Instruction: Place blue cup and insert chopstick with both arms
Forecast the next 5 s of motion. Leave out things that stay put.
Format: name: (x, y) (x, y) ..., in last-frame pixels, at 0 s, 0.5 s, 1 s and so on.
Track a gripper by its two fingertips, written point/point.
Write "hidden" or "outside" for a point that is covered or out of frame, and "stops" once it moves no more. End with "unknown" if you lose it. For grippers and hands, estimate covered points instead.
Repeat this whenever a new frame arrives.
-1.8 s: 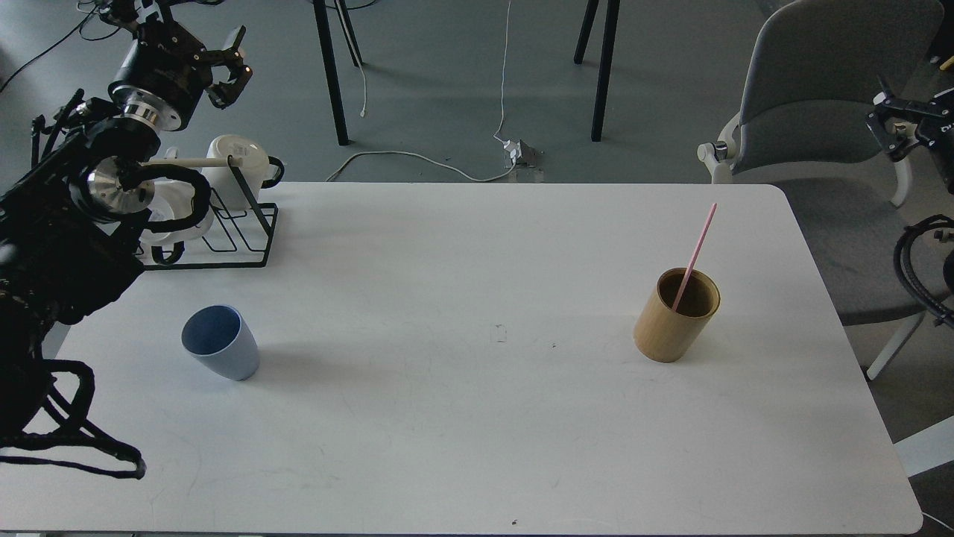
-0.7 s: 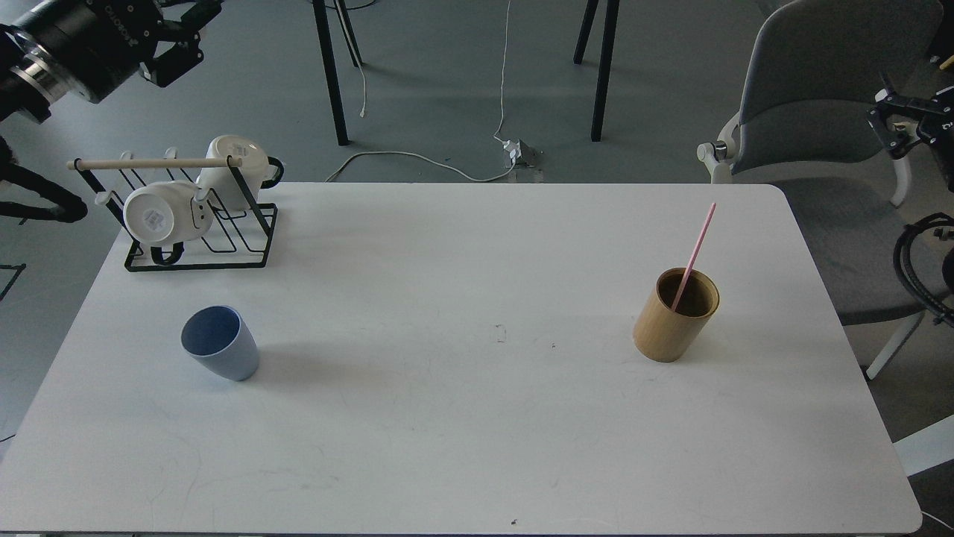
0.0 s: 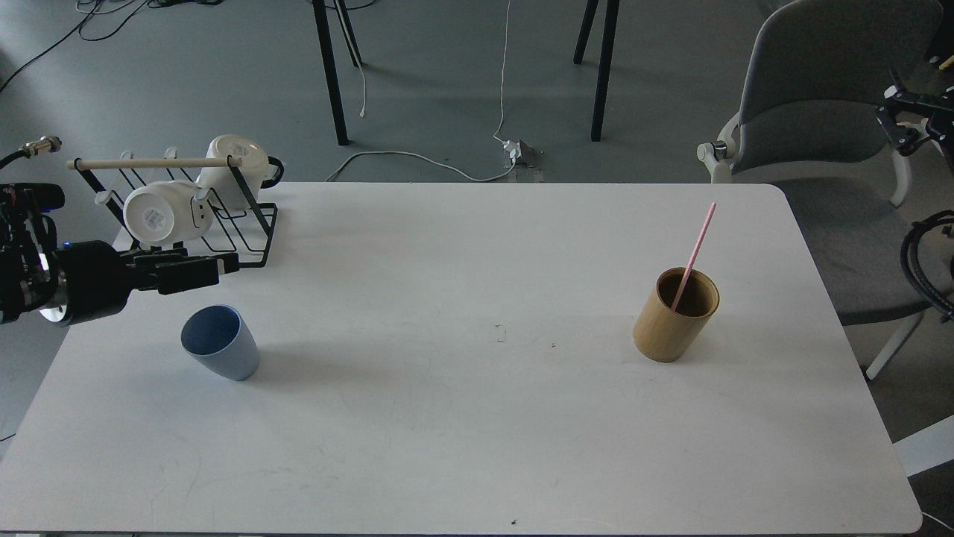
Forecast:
blue cup: (221, 342) (221, 342) (221, 342) (233, 327) (331, 278) (461, 273) (488, 313) (483, 322) (487, 331) stops
robot's left gripper: (228, 264)/(180, 259) (189, 303)/(147, 292) (200, 318)/(175, 311) (198, 324)/(197, 324) (261, 235)/(260, 235) (473, 238)/(472, 237) (465, 280)/(463, 277) (475, 300)/(470, 294) (484, 300)/(462, 273) (490, 99)/(451, 123) outside/(354, 32)
robot's right gripper: outside/(897, 63) outside/(901, 63) outside/(901, 63) outside/(900, 65) outside/(907, 62) outside/(949, 53) outside outside outside outside outside/(890, 54)

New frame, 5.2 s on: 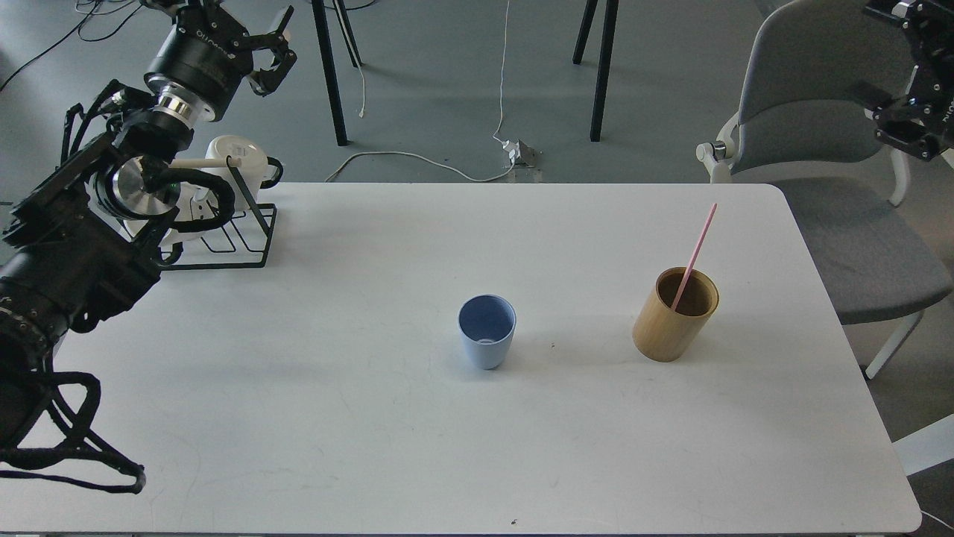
pink chopstick: (687, 277) (687, 277) (687, 277) (685, 277) (701, 245) (736, 190) (642, 116) (525, 208) (502, 260) (502, 273) (486, 288)
robot's left gripper: outside/(291, 27) (196, 2)/(265, 54) (201, 4)/(269, 56) outside/(271, 51) outside/(265, 49) outside/(251, 43) outside/(238, 39) outside/(235, 38) stops
robot's right gripper: (860, 10)/(844, 86) (680, 208)/(729, 210) (675, 253)/(710, 254) (669, 251)/(683, 252) (679, 250)/(679, 250) (731, 184)/(731, 184) (650, 84)/(650, 84) (514, 187)/(514, 187) (494, 235)/(495, 235) (495, 246)/(502, 245) (483, 239)/(530, 235)

